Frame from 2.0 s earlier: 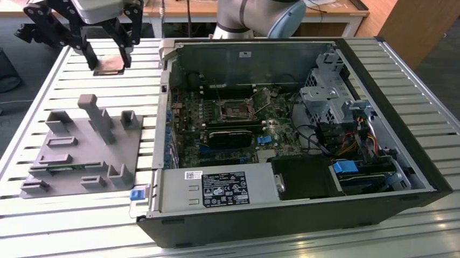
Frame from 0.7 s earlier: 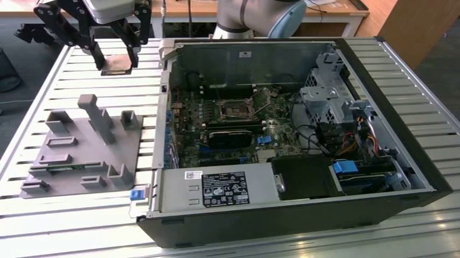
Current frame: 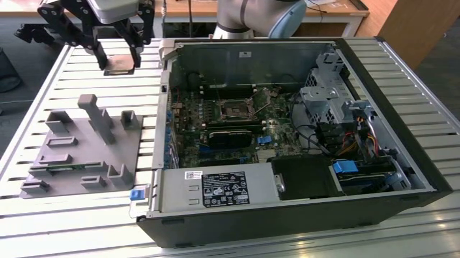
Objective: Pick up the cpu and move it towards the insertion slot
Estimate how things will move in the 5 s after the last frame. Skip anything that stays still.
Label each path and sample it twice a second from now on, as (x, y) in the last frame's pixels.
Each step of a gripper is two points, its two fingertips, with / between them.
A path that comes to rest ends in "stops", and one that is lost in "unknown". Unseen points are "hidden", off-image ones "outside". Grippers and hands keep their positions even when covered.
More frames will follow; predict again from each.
square silver CPU chip: (119, 65) (121, 65) (123, 65) (125, 65) (127, 65) (130, 65) (133, 64) (136, 64) (142, 64) (148, 64) (153, 63)
gripper: (136, 63)/(106, 64) (138, 63)/(108, 64) (139, 63)/(110, 64) (141, 63)/(112, 64) (143, 63)/(114, 64) (146, 63)/(117, 64) (148, 63)/(119, 64) (152, 63)/(123, 63) (157, 62)/(129, 63) (164, 62)/(136, 63) (169, 62)/(141, 63)

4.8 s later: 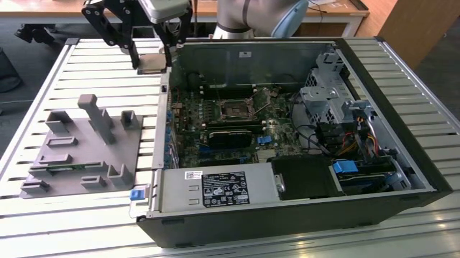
square silver CPU chip: (152, 64) (156, 63) (160, 62) (164, 60) (168, 59) (172, 57) (175, 56) (179, 55) (183, 54) (186, 52) (188, 51)
gripper: (167, 62)/(139, 63) (171, 61)/(143, 62) (175, 59)/(147, 60) (179, 58)/(152, 59) (183, 57)/(156, 58) (187, 56)/(159, 57) (190, 55)/(163, 56) (193, 54)/(167, 54) (196, 52)/(170, 53) (199, 51)/(173, 52) (202, 50)/(176, 51)

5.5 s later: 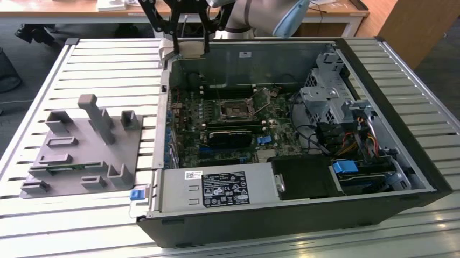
square silver CPU chip: (191, 49) (194, 48) (197, 47) (200, 46) (203, 44) (207, 43) (211, 41) (215, 40) (219, 40) (224, 39) (229, 39)
gripper: (205, 49)/(179, 49) (207, 47)/(182, 48) (210, 46)/(185, 47) (213, 45)/(188, 45) (215, 43)/(191, 44) (220, 42)/(195, 42) (223, 40)/(199, 41) (227, 39)/(203, 40) (230, 39)/(207, 39) (235, 38)/(211, 39) (240, 38)/(217, 38)

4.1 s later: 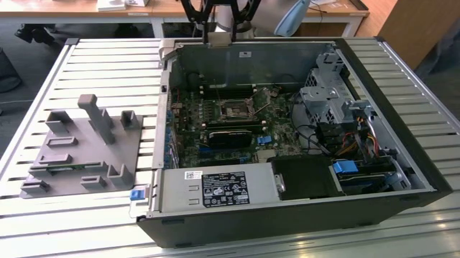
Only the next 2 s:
square silver CPU chip: (219, 39) (225, 39) (231, 39) (236, 39) (241, 39)
gripper: (231, 38)/(208, 39) (236, 38)/(212, 39) (241, 38)/(218, 38) (247, 38)/(224, 38) (252, 38)/(230, 38)

